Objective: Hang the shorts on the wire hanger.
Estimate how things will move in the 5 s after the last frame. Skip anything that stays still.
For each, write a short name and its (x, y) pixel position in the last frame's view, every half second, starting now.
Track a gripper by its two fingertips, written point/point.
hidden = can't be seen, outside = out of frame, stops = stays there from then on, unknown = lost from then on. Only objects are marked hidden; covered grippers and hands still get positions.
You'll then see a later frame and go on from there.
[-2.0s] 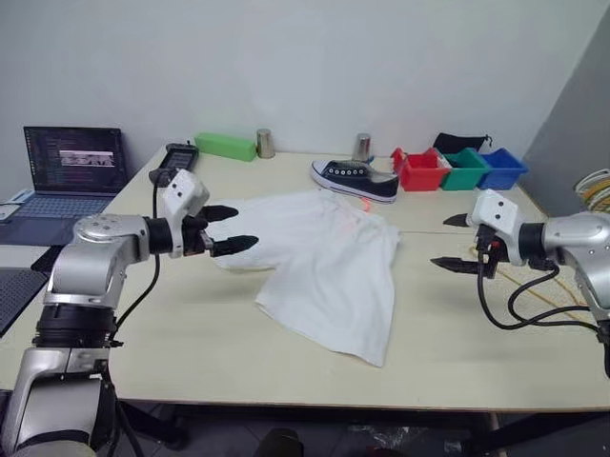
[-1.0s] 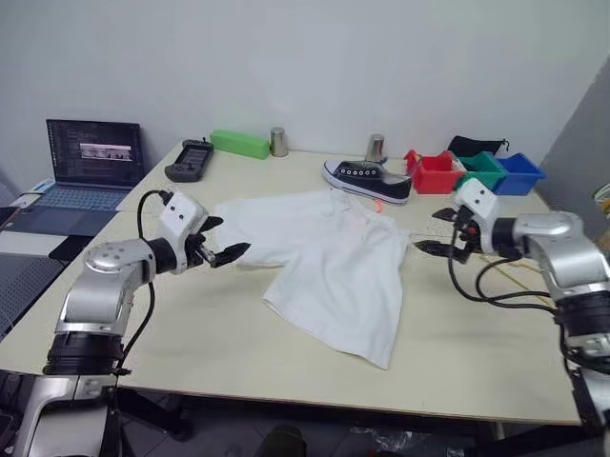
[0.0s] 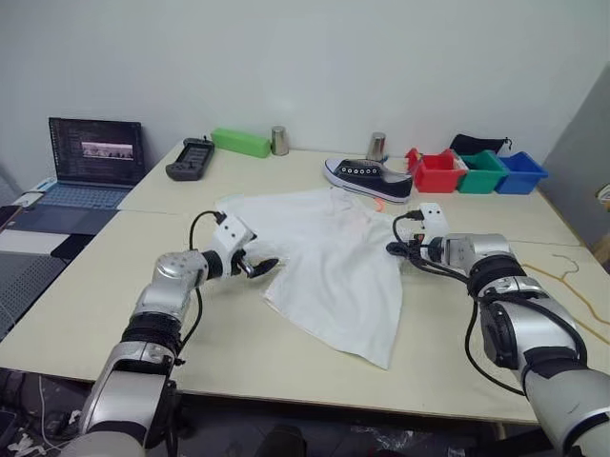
white shorts: (329, 262) (326, 261) (320, 261) (323, 261) (320, 261) (322, 261) (331, 263) (350, 273) (353, 281) (355, 290) (358, 293)
yellow wire hanger: (549, 288) (545, 283) (538, 279) (541, 280) (539, 278) (539, 278) (540, 279) (545, 281) (536, 277) (527, 273) (527, 274)
left gripper: (279, 260)/(256, 237) (274, 267)/(253, 242) (271, 268)/(252, 241) (254, 271)/(234, 245) (261, 276)/(240, 253) (256, 261)/(249, 251) (260, 252)/(258, 249) (280, 244)/(276, 240) (277, 250)/(270, 241) (275, 256)/(264, 242) (286, 278)/(275, 257)
right gripper: (386, 248)/(400, 239) (409, 256)/(420, 246) (426, 256)/(435, 248) (390, 228)/(400, 225) (372, 240)/(381, 235) (389, 238)/(393, 234) (408, 242)/(412, 236) (439, 261)/(447, 253) (443, 267)/(455, 251) (447, 273)/(464, 250) (429, 284)/(439, 257)

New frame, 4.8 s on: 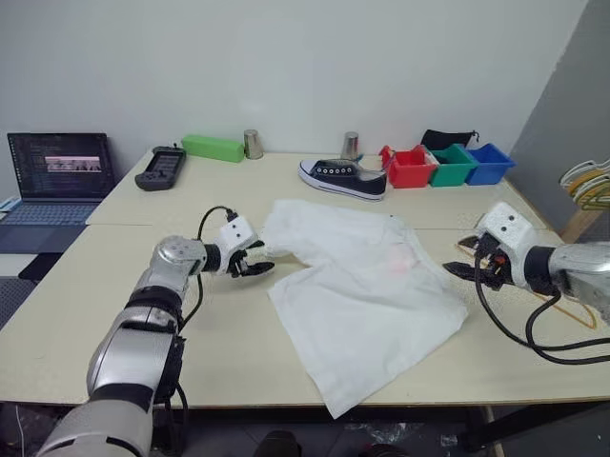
white shorts: (356, 293) (361, 293) (347, 283) (333, 272) (335, 271) (337, 269) (338, 268) (358, 288) (355, 289) stops
yellow wire hanger: (523, 271) (534, 277) (528, 274) (523, 271) (528, 275) (533, 278) (537, 281) (544, 286) (537, 283) (536, 282) (531, 278)
left gripper: (274, 265)/(265, 244) (304, 298)/(290, 277) (288, 269)/(280, 258) (271, 237)/(269, 234) (286, 264)/(284, 251) (302, 290)/(299, 267) (316, 309)/(312, 278) (312, 308)/(308, 277) (301, 325)/(300, 293) (305, 328)/(305, 297) (299, 343)/(302, 310)
right gripper: (442, 266)/(457, 243) (410, 312)/(412, 279) (410, 308)/(415, 275) (412, 302)/(419, 270) (417, 305)/(421, 279) (422, 307)/(422, 287) (427, 308)/(424, 297) (457, 341)/(457, 333) (452, 339)/(447, 329) (461, 343)/(460, 316) (467, 351)/(467, 308)

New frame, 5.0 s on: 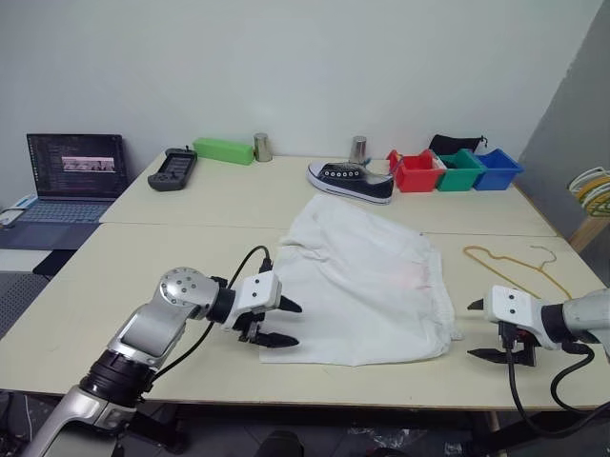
white shorts: (352, 289) (348, 289) (345, 289) (343, 287) (346, 284) (334, 153) (330, 179) (336, 268) (340, 296) (340, 307) (337, 310)
yellow wire hanger: (531, 278) (527, 277) (522, 276) (521, 275) (528, 277) (538, 280) (546, 283) (548, 284) (550, 286) (546, 284) (542, 282)
left gripper: (299, 343)/(302, 310) (291, 351)/(294, 325) (283, 359)/(285, 341) (280, 353)/(280, 342) (269, 315)/(268, 310) (222, 121)/(219, 117) (229, 198)/(226, 193) (252, 341)/(249, 335) (240, 355)/(240, 348) (235, 371)/(238, 361) (278, 353)/(288, 317)
right gripper: (467, 351)/(467, 308) (451, 343)/(450, 311) (435, 335)/(433, 314) (429, 328)/(425, 317) (439, 319)/(437, 314) (443, 137)/(446, 126) (421, 180)/(422, 171) (418, 315)/(417, 310) (424, 368)/(426, 359) (423, 387)/(425, 372) (425, 362)/(425, 331)

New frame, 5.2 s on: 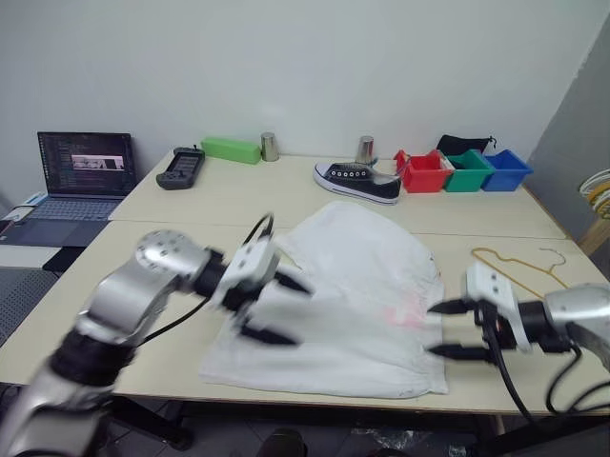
white shorts: (336, 310) (330, 312) (327, 312) (331, 311) (334, 311) (338, 311) (336, 311) (329, 311) (323, 311) (326, 311) (328, 311)
yellow wire hanger: (541, 282) (526, 272) (519, 267) (524, 270) (525, 275) (525, 285) (521, 283) (507, 277) (496, 272) (507, 276) (500, 250)
left gripper: (299, 343)/(314, 293) (367, 318)/(367, 272) (405, 307)/(396, 262) (404, 311)/(395, 265) (394, 318)/(384, 272) (382, 322)/(373, 275) (381, 321)/(372, 275) (382, 321)/(374, 275) (382, 322)/(375, 276) (379, 320)/(371, 275) (370, 289)/(359, 248)
right gripper: (426, 349)/(426, 310) (475, 303)/(484, 285) (504, 278)/(519, 272) (506, 287)/(517, 281) (491, 282)/(499, 279) (471, 294)/(478, 290) (476, 313)/(484, 309) (497, 309)/(507, 305) (511, 306)/(521, 302) (519, 312)/(525, 308) (510, 289)/(513, 285)

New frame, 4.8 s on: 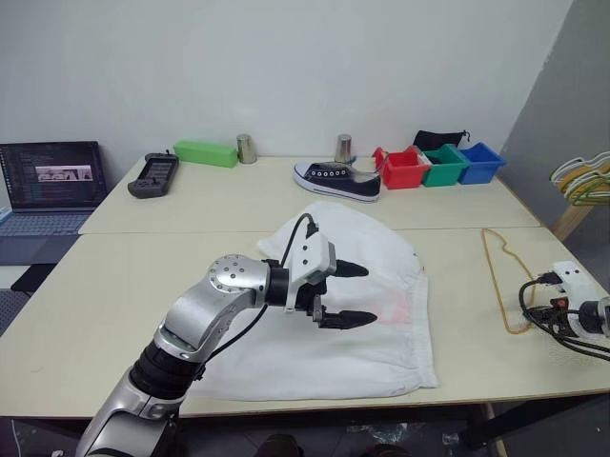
yellow wire hanger: (518, 276) (473, 210) (426, 185) (351, 195) (349, 209) (349, 205) (350, 201) (352, 201) (353, 209) (353, 221) (374, 219)
left gripper: (377, 317)/(369, 272) (358, 247)/(343, 210) (322, 166)/(306, 134) (313, 210)/(311, 177) (314, 234)/(315, 199) (311, 241)/(312, 209) (311, 245)/(312, 219) (310, 237)/(310, 229) (309, 237)/(308, 233) (308, 236)/(307, 231) (331, 212)/(332, 208)
right gripper: (523, 313)/(527, 310) (490, 253)/(493, 248) (471, 208)/(472, 204) (411, 211)/(412, 207) (409, 216)/(410, 211) (409, 211)/(410, 207) (409, 207)/(411, 203) (411, 207)/(413, 203) (408, 222)/(409, 212) (405, 264)/(406, 224) (413, 248)/(429, 209)

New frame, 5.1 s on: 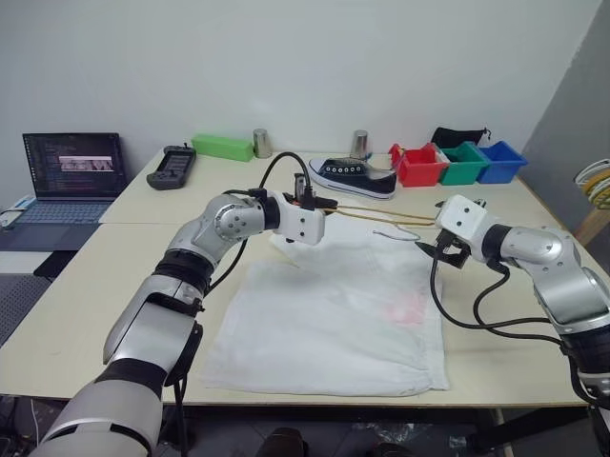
yellow wire hanger: (379, 218) (379, 217) (379, 218) (379, 217) (452, 247) (522, 312) (509, 335) (492, 348) (461, 329) (446, 322) (435, 310)
left gripper: (337, 207)/(338, 202) (337, 205)/(338, 200) (337, 206)/(338, 201) (339, 215)/(339, 183) (348, 232)/(338, 183) (369, 280)/(352, 237) (364, 295)/(348, 251) (360, 301)/(346, 257) (355, 298)/(342, 253) (350, 290)/(337, 246) (347, 287)/(335, 243)
right gripper: (415, 242)/(435, 205) (423, 231)/(435, 208) (431, 224)/(434, 216) (435, 227)/(436, 223) (488, 291)/(491, 287) (535, 385)/(539, 381) (512, 416)/(515, 411) (485, 435)/(489, 430) (453, 395)/(456, 391) (433, 378)/(437, 374) (416, 356)/(420, 352)

